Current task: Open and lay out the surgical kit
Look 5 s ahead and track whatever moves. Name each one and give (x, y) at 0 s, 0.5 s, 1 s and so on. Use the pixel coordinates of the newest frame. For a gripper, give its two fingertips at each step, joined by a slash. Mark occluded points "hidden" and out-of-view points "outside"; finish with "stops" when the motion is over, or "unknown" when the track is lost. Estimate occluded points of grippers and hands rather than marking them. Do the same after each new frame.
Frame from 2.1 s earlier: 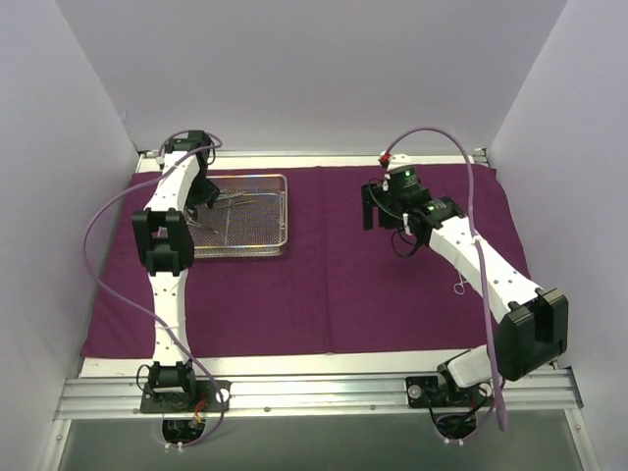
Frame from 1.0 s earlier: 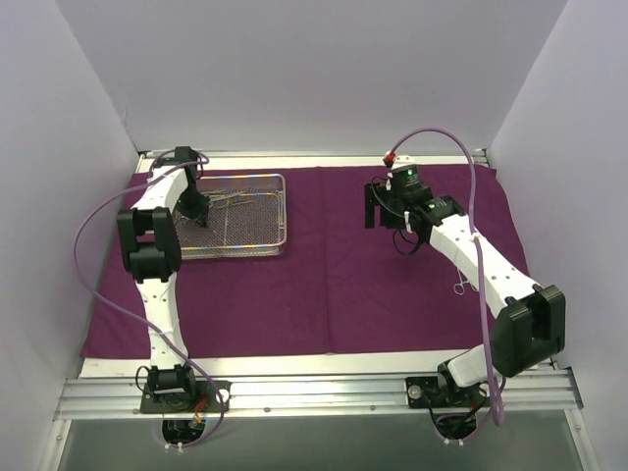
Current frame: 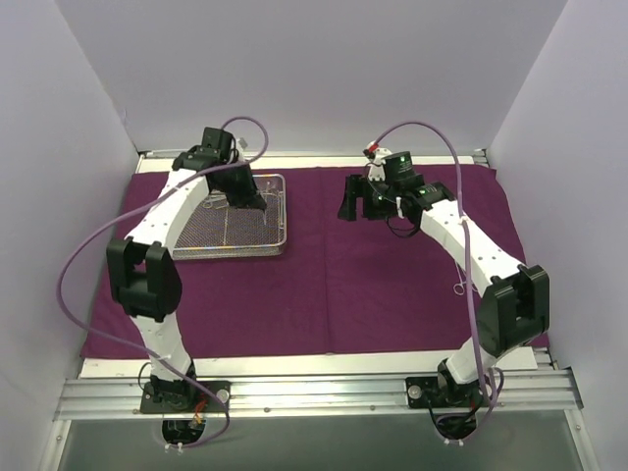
short steel ring-handled forceps: (266, 201) (288, 217) (298, 229) (306, 234) (310, 235) (310, 235) (306, 246) (302, 265) hidden hidden hidden
left gripper: (263, 210)/(267, 207) (283, 230)/(287, 227) (292, 238)/(296, 235) (295, 251)/(298, 248) (297, 259)/(301, 256) (299, 261)/(303, 258) (292, 277)/(296, 274) (291, 293)/(294, 290) (291, 306)/(295, 303) (293, 312)/(297, 309) (294, 313)/(298, 309)
right gripper: (339, 217)/(352, 221) (312, 205)/(332, 212) (299, 211)/(314, 221) (302, 220)/(309, 227) (304, 220)/(308, 226) (299, 219)/(304, 226) (314, 225)/(339, 233) (305, 295)/(340, 305) (304, 306)/(319, 317) (302, 306)/(313, 315) (305, 311)/(312, 318)

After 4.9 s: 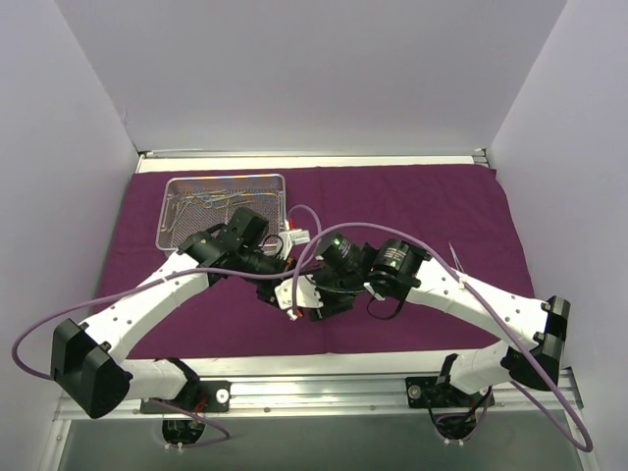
short steel ring-handled forceps: hidden hidden hidden (391, 270) (421, 257) (430, 267) (433, 272) (436, 275) (436, 278) stops
left gripper: (294, 313)/(298, 310) (292, 312)/(299, 306) (268, 285)/(292, 286) (239, 262)/(266, 257) (241, 260)/(265, 250) (241, 258)/(264, 247) (238, 259)/(261, 247) stops
right gripper: (305, 311)/(312, 319) (306, 311)/(311, 316) (335, 293)/(340, 297) (391, 273)/(396, 276) (417, 259)/(422, 261) (426, 268)/(430, 270) (429, 272)/(433, 274) (431, 274)/(435, 277) (433, 275)/(440, 279) (436, 272)/(448, 276) (423, 262)/(440, 258)

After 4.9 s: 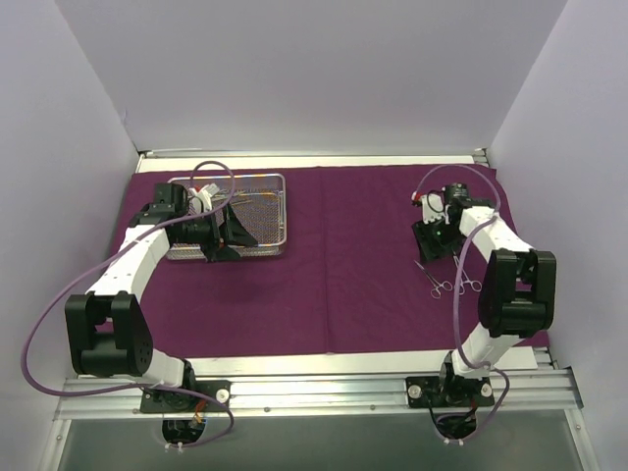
left gripper: (237, 259)/(259, 244) (235, 259)/(258, 245) (233, 261)/(257, 246) (233, 261)/(256, 247) (232, 261)/(255, 247) (215, 247)/(243, 233) (192, 218)/(222, 212) (189, 195)/(208, 199) (176, 191)/(190, 194) (182, 201)/(198, 204) (179, 201)/(193, 206)
right gripper: (422, 262)/(438, 258) (427, 265)/(448, 259) (416, 275)/(432, 268) (419, 274)/(428, 270) (417, 274)/(429, 270) (401, 237)/(420, 233) (352, 231)/(367, 229) (339, 252)/(350, 254) (338, 258)/(348, 260) stops

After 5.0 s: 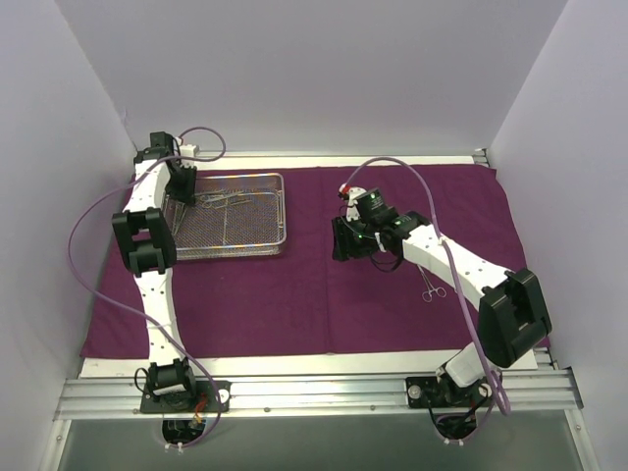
long steel ring-handled forceps: (181, 211) (193, 210) (198, 210) (198, 212) (194, 212) (193, 210) (206, 207) (257, 220) (297, 240) (307, 251) (317, 256)
left gripper: (179, 201)/(193, 206) (187, 212)/(209, 211) (191, 221)/(214, 219) (193, 230)/(208, 228) (195, 233)/(201, 232) (195, 230)/(199, 229) (205, 222)/(210, 221) (248, 238)/(253, 237) (283, 259)/(287, 257) (294, 270)/(298, 267) (301, 279)/(309, 275)
right gripper: (334, 259)/(345, 261) (332, 258)/(343, 260) (330, 257)/(342, 259) (330, 258)/(342, 260) (330, 258)/(341, 260) (328, 249)/(340, 252) (314, 239)/(329, 241) (312, 222)/(328, 227) (310, 219)/(326, 227) (307, 233)/(317, 241) (313, 244)/(318, 250)

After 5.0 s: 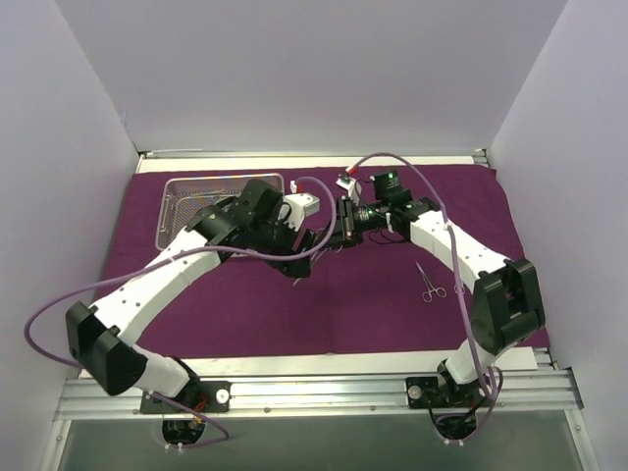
long steel ring-handled forceps: (317, 256) (325, 254) (323, 249) (303, 252) hidden hidden (367, 275) (386, 267) (398, 267) (396, 274) (394, 282)
left gripper: (301, 279)/(309, 275) (308, 286)/(312, 284) (310, 284)/(314, 281) (293, 289)/(297, 286) (290, 303)/(295, 300) (283, 301)/(293, 296) (248, 264)/(272, 257) (240, 251)/(266, 242) (238, 244)/(265, 235) (236, 238)/(263, 227) (231, 231)/(259, 220)
right gripper: (313, 244)/(318, 250) (319, 246)/(322, 250) (318, 240)/(321, 244) (316, 268)/(338, 281) (306, 310)/(321, 321) (316, 308)/(324, 314) (358, 285)/(364, 289) (384, 274)/(389, 275) (395, 275)/(400, 275) (393, 282)/(400, 281) (389, 285)/(404, 283)

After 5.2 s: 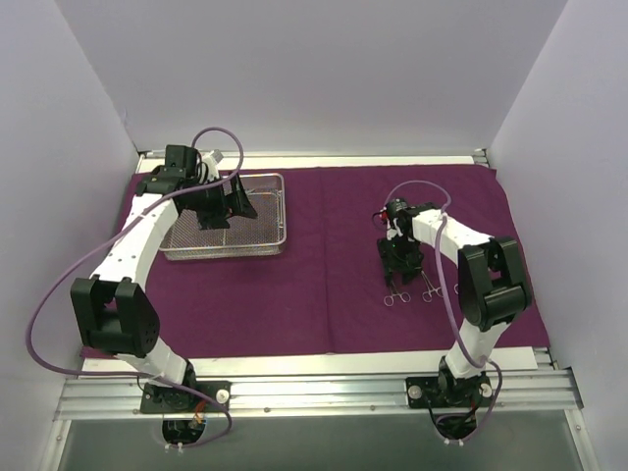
steel surgical scissors: (232, 197) (232, 197) (232, 195) (234, 197) (236, 198) (237, 210) (236, 219) (233, 217) (233, 217) (239, 215) (243, 212)
steel tweezers: hidden (234, 204) (234, 201) (236, 206) (238, 211) (241, 217) (243, 220) (241, 219) (225, 225) (210, 230) (208, 230)
left gripper: (229, 228)/(257, 217) (218, 197)/(238, 200) (216, 185)/(232, 190) (217, 193)/(230, 197) (219, 202)/(228, 205) (220, 216)/(229, 217) (225, 219)/(238, 218) (230, 216)/(243, 215) (232, 219)/(240, 219) (231, 221)/(240, 220) (227, 224)/(244, 222)
right gripper: (389, 286)/(407, 283) (368, 245)/(385, 243) (371, 263)/(386, 263) (365, 257)/(379, 261) (358, 250)/(372, 259) (353, 246)/(367, 257) (348, 243)/(363, 253) (349, 238)/(364, 247) (351, 234)/(366, 244) (348, 232)/(363, 243) (345, 232)/(361, 242)

